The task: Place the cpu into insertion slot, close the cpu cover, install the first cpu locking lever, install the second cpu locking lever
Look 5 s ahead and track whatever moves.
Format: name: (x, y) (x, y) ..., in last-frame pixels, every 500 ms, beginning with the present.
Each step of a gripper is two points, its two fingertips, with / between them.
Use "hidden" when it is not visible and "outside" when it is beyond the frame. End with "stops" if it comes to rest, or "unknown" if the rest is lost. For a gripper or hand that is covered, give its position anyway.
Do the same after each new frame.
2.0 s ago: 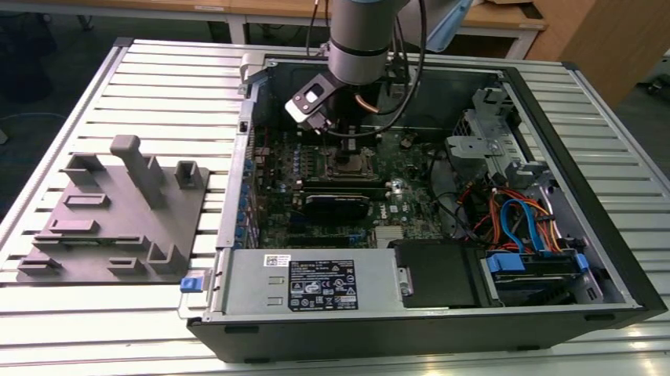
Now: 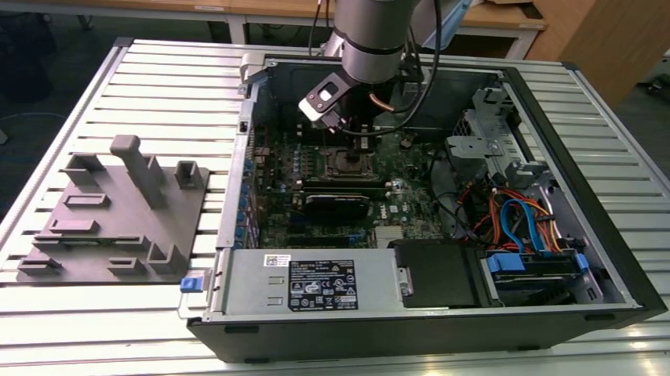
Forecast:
gripper: (352, 168)/(352, 168) (352, 164)/(352, 163) (353, 159)/(353, 159) (354, 156)/(354, 155) (354, 154)/(354, 154) stops

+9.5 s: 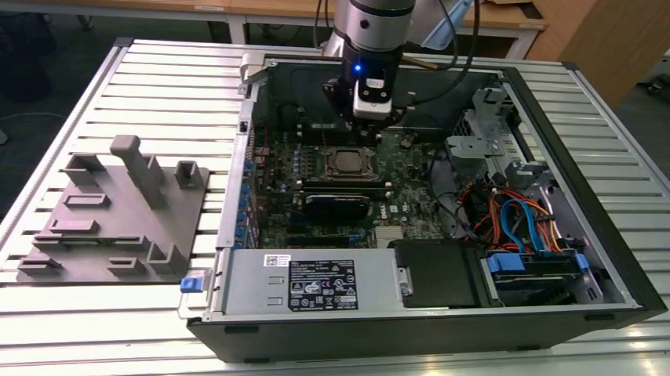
gripper: (355, 150)/(355, 150) (355, 150)/(355, 150) (355, 150)/(355, 150) (355, 150)/(355, 150) (355, 150)/(355, 150) (355, 150)/(355, 150) (355, 150)/(355, 150) (352, 150)/(352, 150) (348, 150)/(348, 150) (342, 150)/(342, 150) (339, 150)/(339, 150)

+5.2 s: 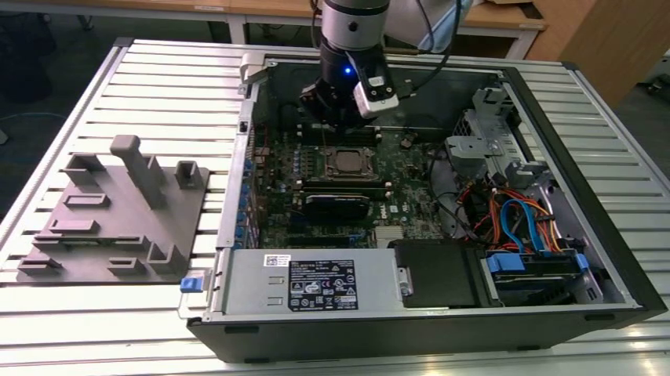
gripper: (339, 150)/(339, 150) (334, 150)/(334, 150) (329, 150)/(328, 150) (327, 150)/(327, 150) (322, 149)/(322, 149) (317, 148)/(317, 148) (316, 144)/(316, 144) (315, 139)/(314, 139) stops

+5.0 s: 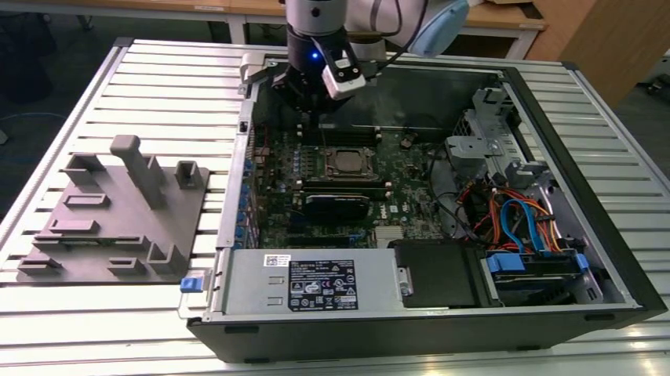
metal CPU locking lever: (323, 138) (325, 137) (328, 137) (339, 138) stops
gripper: (314, 136)/(314, 136) (317, 136)/(316, 136) (320, 136)/(320, 136) (326, 136)/(326, 136) (333, 136)/(333, 136) (334, 136)/(334, 136) (334, 136)/(334, 136) (334, 136)/(334, 136) (335, 137)/(335, 137) (338, 139)/(337, 139) (341, 141)/(341, 141)

